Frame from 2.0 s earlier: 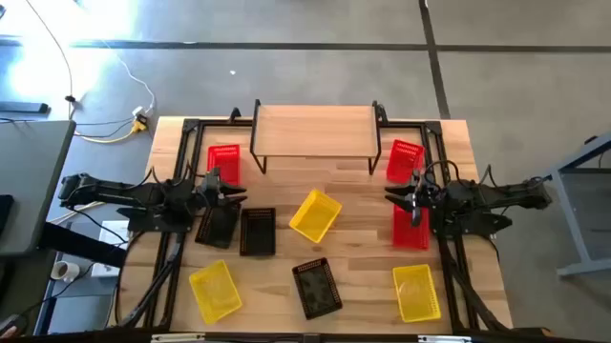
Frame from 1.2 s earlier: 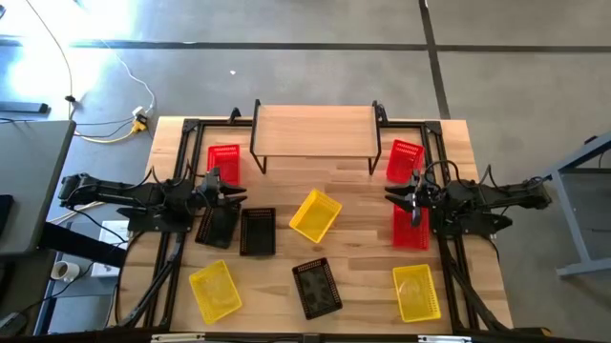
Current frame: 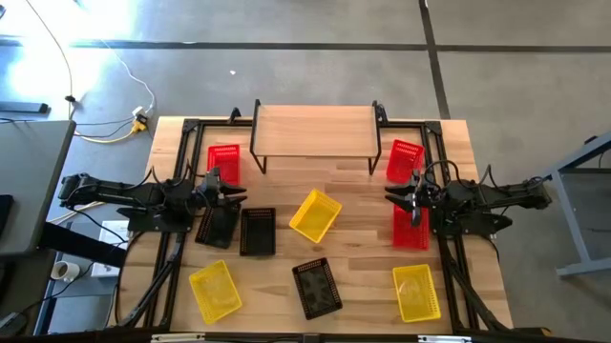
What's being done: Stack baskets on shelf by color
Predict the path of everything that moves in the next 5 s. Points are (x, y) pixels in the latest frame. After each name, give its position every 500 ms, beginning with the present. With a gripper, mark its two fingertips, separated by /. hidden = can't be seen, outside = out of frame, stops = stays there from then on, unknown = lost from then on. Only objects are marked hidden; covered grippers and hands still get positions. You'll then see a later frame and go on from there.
robot's right gripper: (384, 196)/(385, 190) (384, 196)/(385, 190) (384, 195)/(385, 190) (392, 176)/(393, 171) (410, 159)/(414, 155) (406, 189)/(411, 185) (369, 208)/(372, 203) (335, 209)/(336, 204) (320, 207)/(321, 201) (309, 217)/(310, 211) (305, 232)/(308, 220)

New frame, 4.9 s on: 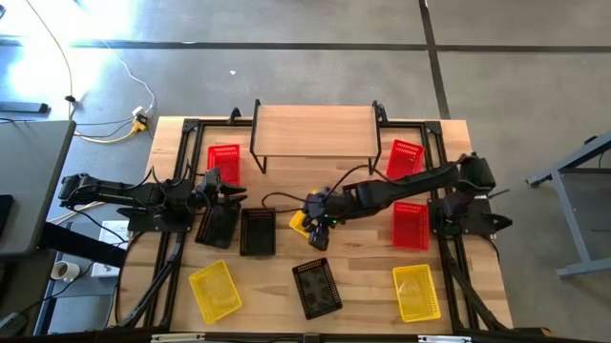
yellow plastic basket: (315, 215) (315, 215) (314, 215) (309, 213) (310, 211) (314, 175) (319, 131) (321, 118) (318, 128) stops
robot's right gripper: (305, 230)/(308, 219) (305, 241)/(308, 230) (306, 242)/(309, 232) (309, 238)/(309, 237) (317, 232)/(317, 232) (321, 197)/(321, 197) (325, 151)/(325, 151) (324, 143)/(324, 143) (324, 150)/(324, 150) (324, 148)/(324, 148) (323, 149)/(324, 144)

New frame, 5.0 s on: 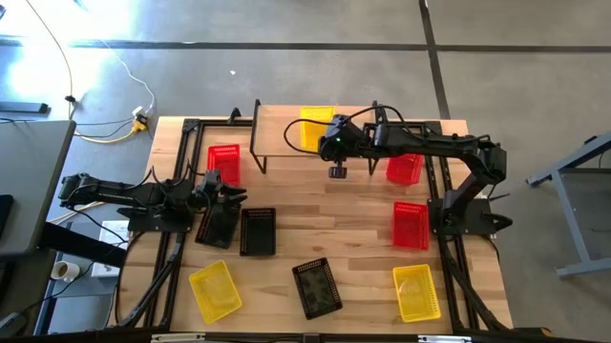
black plastic basket: (258, 232) (258, 232) (258, 232) (258, 232) (258, 232) (258, 232) (258, 232) (258, 232) (262, 233) (271, 229) (277, 190)
robot's left gripper: (247, 192)/(248, 197) (247, 192)/(248, 197) (246, 185)/(246, 190) (241, 183)/(241, 190) (253, 205)/(252, 212) (255, 243)/(254, 250) (256, 251)/(256, 258) (259, 253)/(258, 260) (260, 257)/(260, 258) (268, 253)/(268, 253) (273, 213)/(273, 213)
robot's right gripper: (323, 149)/(324, 144) (318, 150)/(319, 146) (321, 138)/(323, 134) (321, 145)/(323, 140) (319, 165)/(321, 160) (326, 168)/(328, 164) (327, 170)/(329, 165) (328, 170)/(330, 166) (328, 171)/(330, 166) (328, 171)/(330, 166) (328, 164)/(331, 159)

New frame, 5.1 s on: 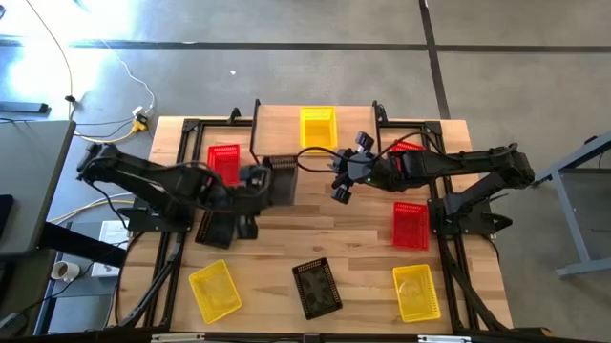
black plastic basket: (278, 181) (271, 131) (277, 124) (278, 126) stops
robot's left gripper: (273, 202)/(273, 202) (269, 156)/(269, 156) (274, 147)/(274, 147) (276, 151)/(276, 151) (276, 150)/(276, 152) (276, 148)/(276, 153) (276, 139)/(276, 148) (278, 124)/(279, 133) (277, 118)/(279, 127) stops
robot's right gripper: (329, 163)/(331, 158) (329, 161)/(332, 156) (329, 161)/(332, 156) (330, 158)/(333, 154) (330, 157)/(333, 153) (330, 157)/(333, 153) (340, 159)/(343, 155) (375, 151)/(379, 147) (390, 167)/(393, 164) (396, 177)/(399, 173) (398, 182)/(401, 177)

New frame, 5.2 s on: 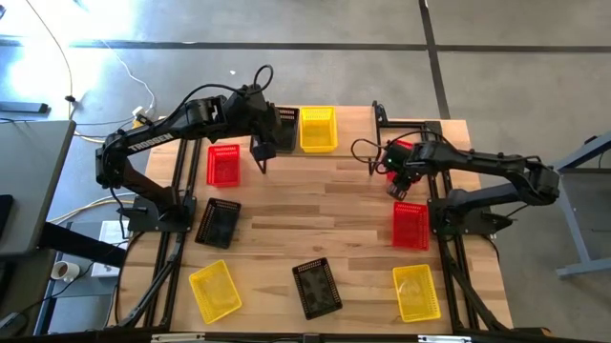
red plastic basket: (405, 162) (405, 164) (408, 167) (408, 134) (409, 102) (390, 110) (372, 118) (361, 124) stops
robot's left gripper: (277, 117)/(279, 126) (277, 117)/(279, 126) (277, 117)/(279, 126) (277, 117)/(279, 126) (276, 118)/(280, 126) (266, 127)/(270, 134) (258, 132)/(262, 139) (260, 136)/(264, 143) (263, 143)/(267, 150) (264, 146)/(268, 153) (252, 164)/(256, 172)
robot's right gripper: (398, 181)/(402, 176) (399, 186)/(402, 181) (401, 181)/(401, 181) (402, 165)/(402, 165) (398, 128)/(398, 128) (378, 121)/(378, 121) (360, 142)/(360, 142) (360, 148)/(360, 148) (362, 147)/(362, 146) (360, 147)/(360, 143) (364, 145)/(364, 141)

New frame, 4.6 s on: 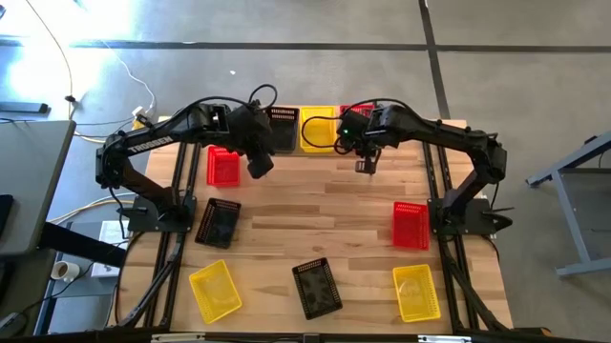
yellow plastic basket: (215, 291) (215, 291) (215, 291) (215, 291) (215, 291) (215, 291) (215, 290) (214, 288) (225, 294) (251, 249) (276, 201)
robot's left gripper: (263, 146)/(267, 154) (251, 172)/(253, 180) (237, 224)/(238, 233) (223, 267)/(225, 280) (219, 296)/(221, 310) (220, 310)/(221, 324) (223, 307)/(225, 320) (223, 311)/(225, 319) (227, 322)/(227, 322) (249, 286)/(249, 286) (272, 226)/(272, 226)
robot's right gripper: (360, 147)/(360, 144) (365, 143)/(366, 140) (366, 146)/(369, 143) (360, 165)/(362, 162) (359, 178)/(361, 174) (357, 186)/(359, 182) (357, 186)/(359, 183) (357, 187)/(359, 183) (357, 186)/(359, 183) (358, 184)/(359, 181) (358, 172)/(360, 169)

